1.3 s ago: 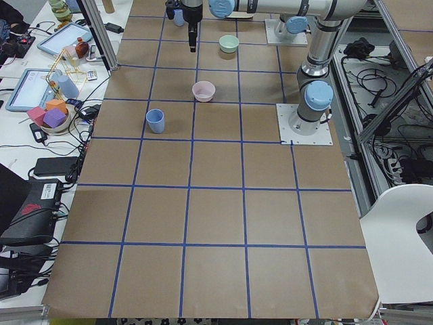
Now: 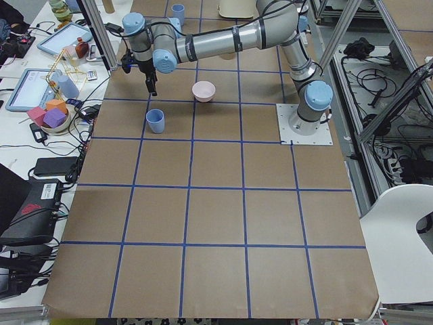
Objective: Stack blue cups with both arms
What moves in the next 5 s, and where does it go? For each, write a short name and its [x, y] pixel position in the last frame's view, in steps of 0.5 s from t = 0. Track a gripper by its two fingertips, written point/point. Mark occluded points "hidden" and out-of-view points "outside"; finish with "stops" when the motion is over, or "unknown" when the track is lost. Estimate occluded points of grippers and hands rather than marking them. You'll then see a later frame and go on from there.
blue cup: [156, 121] [156, 121] [160, 107] [168, 84] [175, 60] [206, 56] [213, 58] stops
blue cup: [178, 15] [178, 15] hidden hidden hidden [178, 15] [178, 15] [178, 14] [179, 12] [182, 12] [195, 25]
left gripper: [154, 96]/[154, 91] [156, 109]/[158, 105] [162, 101]/[163, 97] [168, 77]/[169, 74] [175, 53]/[175, 50] [205, 49]/[205, 47] [211, 52]/[211, 49] [209, 53]/[208, 49] [200, 48]/[200, 44] [193, 44]/[193, 40] [198, 46]/[198, 43]
right gripper: outside outside outside outside outside [175, 4]/[175, 1] [176, 7]/[176, 4] [178, 8]/[178, 5] [179, 6]/[179, 3] [181, 6]/[181, 3] [195, 18]/[195, 15]

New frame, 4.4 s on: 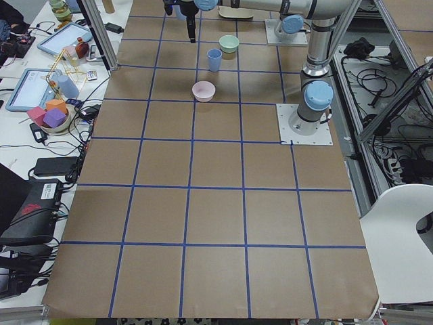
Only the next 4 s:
blue cup: [180, 10] [193, 23] [207, 36] [211, 41] [213, 43] [214, 45] [214, 48] stops
left gripper: [193, 43]/[193, 40] [197, 46]/[197, 43] [201, 49]/[201, 45] stops
right gripper: [179, 4]/[179, 1] [193, 16]/[193, 14] [207, 28]/[207, 26] [212, 34]/[212, 31] [213, 36]/[213, 33] [215, 38]/[215, 35] [214, 39]/[214, 36] [212, 39]/[212, 35] outside

